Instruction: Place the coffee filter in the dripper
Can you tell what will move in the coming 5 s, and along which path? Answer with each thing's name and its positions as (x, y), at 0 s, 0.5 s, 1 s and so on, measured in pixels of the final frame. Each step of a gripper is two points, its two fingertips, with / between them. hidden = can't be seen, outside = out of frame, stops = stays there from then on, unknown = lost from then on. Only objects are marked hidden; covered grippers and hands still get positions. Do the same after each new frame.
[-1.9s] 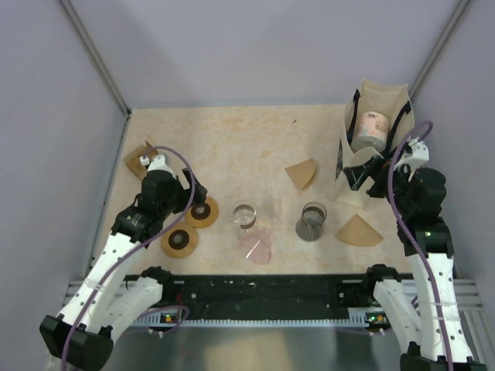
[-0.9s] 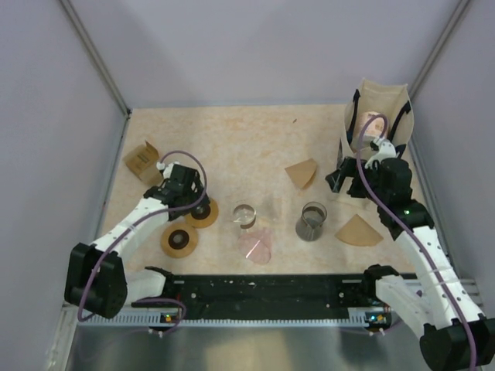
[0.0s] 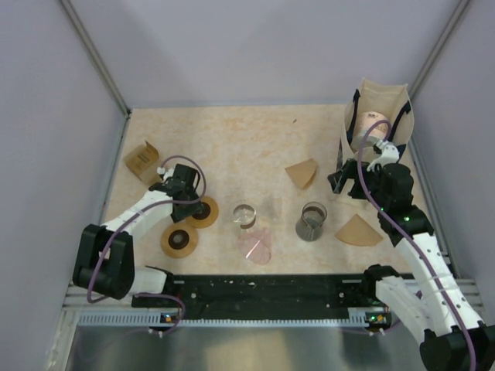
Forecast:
wooden dripper ring: (201, 212) (201, 212) (200, 193) (236, 155) (251, 172) (259, 181) (255, 182) (282, 191) (309, 201) (314, 208) (315, 208)
robot's left gripper: (183, 218)/(197, 211) (195, 212)/(195, 212) (194, 194)/(194, 194) (232, 152)/(232, 152) (253, 167)/(253, 167) (262, 175)/(262, 175) (267, 171)/(260, 178) (231, 151)/(249, 153) (223, 176)/(244, 173) (229, 180)/(250, 178) (231, 181)/(251, 178)
robot's right gripper: (330, 176)/(355, 179) (331, 177)/(356, 179) (323, 179)/(347, 179) (309, 179)/(316, 163) (289, 179)/(285, 158) (275, 183)/(263, 170) (268, 184)/(268, 182) (295, 174)/(295, 173) (317, 207)/(318, 208) (320, 214)/(321, 216) (321, 214)/(321, 215)

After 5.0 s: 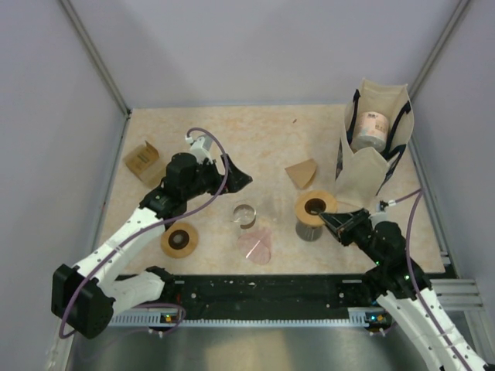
robot's left gripper: (231, 180)/(251, 178) (233, 181)/(252, 179) (233, 182)/(253, 180) (234, 183)/(253, 180) (232, 182)/(252, 180) (223, 184)/(244, 180) (199, 191)/(223, 184) (184, 196)/(208, 186) stops
robot's right gripper: (321, 214)/(321, 215) (320, 215)/(320, 216) (323, 214)/(323, 219) (324, 212)/(327, 222) (329, 209)/(337, 228) (342, 187)/(361, 204) (286, 166)/(314, 169) (259, 169)/(280, 167) (263, 186)/(276, 184) (267, 197)/(276, 195) (272, 198)/(273, 198)

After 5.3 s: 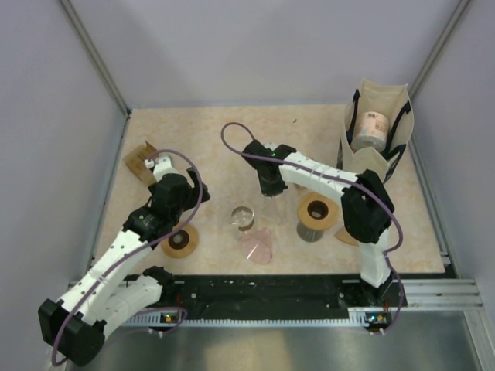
clear glass dripper cone: (272, 208) (286, 204) (301, 202) (314, 201) stops
robot's left gripper: (180, 197)/(205, 187) (183, 197)/(208, 187) (195, 191)/(219, 183) (198, 190)/(222, 182) (200, 190)/(223, 183) (202, 191)/(225, 183) (202, 191)/(225, 184) (202, 191)/(225, 184) (202, 191)/(225, 184) (249, 183)/(268, 181) (289, 191)/(303, 191)
robot's right gripper: (272, 195)/(273, 194) (278, 178)/(279, 178) (316, 179)/(317, 179) (330, 188)/(331, 188) (330, 192)/(331, 193) (333, 190)/(334, 190) (333, 193)/(334, 193) (334, 195)/(335, 195) (333, 195)/(334, 195) (330, 194)/(331, 194) (328, 194)/(329, 194)

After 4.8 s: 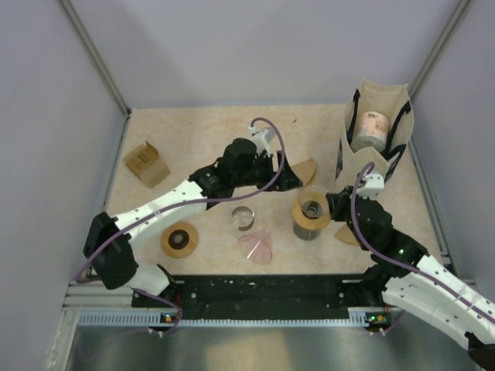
robot's left gripper: (285, 183)/(302, 183) (297, 192)/(305, 193) (303, 196)/(303, 196) (304, 196)/(304, 196) (305, 196)/(305, 196) (302, 194)/(305, 195) (299, 198)/(305, 199) (297, 196)/(308, 198) (286, 184)/(310, 192) (241, 165)/(266, 166) (230, 171)/(254, 169)
robot's right gripper: (329, 194)/(330, 194) (328, 195)/(329, 195) (328, 196)/(329, 196) (329, 197)/(330, 197) (331, 198)/(332, 198) (330, 197)/(331, 197) (325, 199)/(333, 200) (323, 197)/(334, 199) (321, 183)/(347, 187) (356, 180)/(385, 196) (356, 210)/(379, 229)

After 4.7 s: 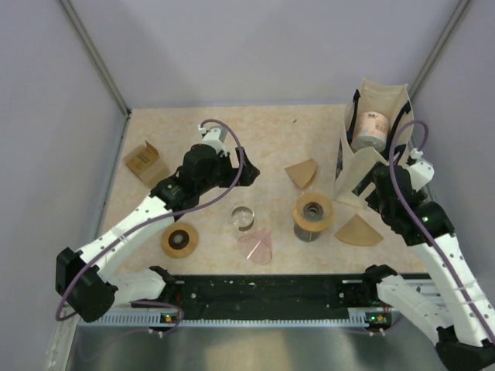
brown paper coffee filter: (359, 233) (359, 233) (359, 232) (357, 230) (356, 226) (357, 223) stops
robot's right gripper: (362, 186)/(389, 204) (354, 222)/(375, 243) (352, 232)/(363, 252) (355, 228)/(360, 245) (359, 235)/(360, 238) (363, 236)/(363, 236) (376, 212)/(376, 212) (353, 221)/(368, 240) (351, 221)/(360, 238) (354, 217)/(359, 231) (357, 228)/(357, 228)

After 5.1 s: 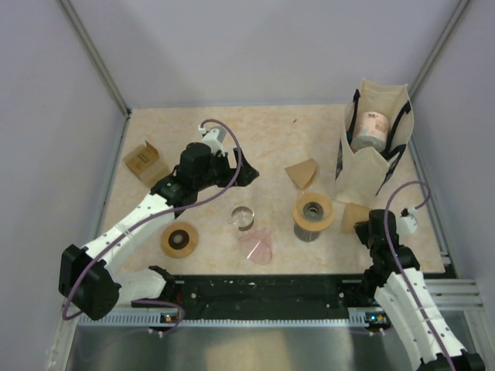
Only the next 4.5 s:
brown paper coffee filter: (357, 219) (353, 184) (315, 170) (307, 175) (298, 179) (293, 184) (294, 184) (295, 183) (300, 167) (295, 160)
robot's left gripper: (236, 173)/(258, 173) (247, 172)/(267, 175) (270, 175)/(283, 185) (291, 181)/(293, 183) (287, 184)/(287, 184) (281, 187)/(281, 187) (282, 188)/(282, 188) (284, 188)/(284, 188) (276, 171)/(284, 188) (256, 148)/(279, 153)
robot's right gripper: (359, 224)/(359, 224) (359, 185)/(359, 185) (322, 178)/(322, 178) (307, 186)/(307, 186) (311, 185)/(327, 173) (311, 188)/(327, 174) (302, 186)/(308, 174) (294, 187)/(295, 183) (300, 175)/(300, 175) (293, 160)/(293, 160)

